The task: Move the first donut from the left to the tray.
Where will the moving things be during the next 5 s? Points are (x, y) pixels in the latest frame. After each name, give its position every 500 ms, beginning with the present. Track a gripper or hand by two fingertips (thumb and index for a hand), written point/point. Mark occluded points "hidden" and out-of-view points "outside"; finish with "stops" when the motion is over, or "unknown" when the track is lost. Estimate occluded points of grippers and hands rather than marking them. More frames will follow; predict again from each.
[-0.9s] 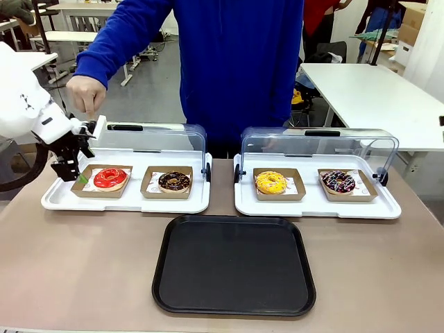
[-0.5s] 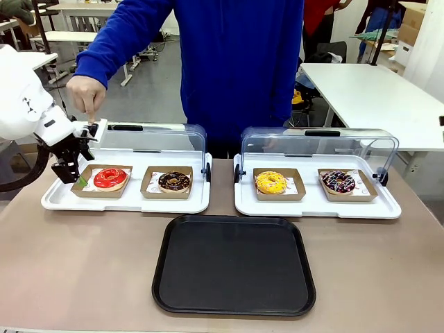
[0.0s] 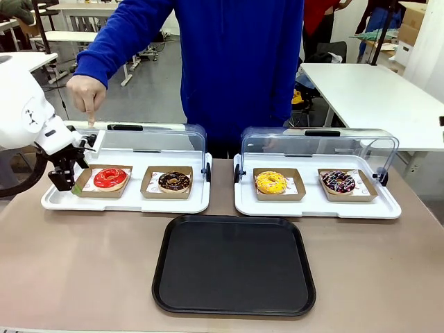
red glazed donut in cardboard box: (104, 180) (104, 180) (104, 180) (105, 179) (105, 177) (106, 176) (106, 176) (103, 164) (108, 162) (139, 168) (156, 183)
human hand on the left: (97, 109)/(91, 126) (97, 109)/(91, 126) (96, 109)/(91, 126) (97, 109)/(91, 126) (98, 109)/(90, 126) (99, 109)/(90, 126) (182, 137)/(178, 143) (191, 139)/(188, 144) stops
robot's left gripper: (76, 192)/(86, 168) (81, 196)/(91, 173) (79, 197)/(89, 174) (86, 189)/(86, 189) (85, 192)/(87, 188) (86, 191)/(86, 191) (86, 192)/(86, 191) (82, 181)/(82, 181) (87, 180)/(87, 180) (115, 183)/(115, 182) (130, 200)/(131, 199)

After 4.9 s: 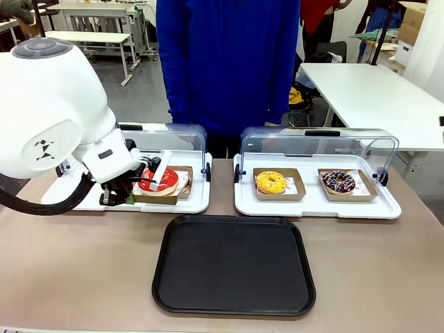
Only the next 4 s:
red glazed donut in cardboard box: (157, 185) (159, 183) (193, 208) (220, 232) (228, 235) (231, 242) (233, 247) (234, 250) (232, 255)
robot's left gripper: (131, 200)/(131, 200) (129, 198)/(129, 197) (169, 228)/(170, 227) (199, 267)/(199, 266) (205, 264)/(205, 264) (209, 268)/(209, 267) (213, 279)/(214, 278) (213, 292)/(215, 264) (210, 277)/(210, 242)

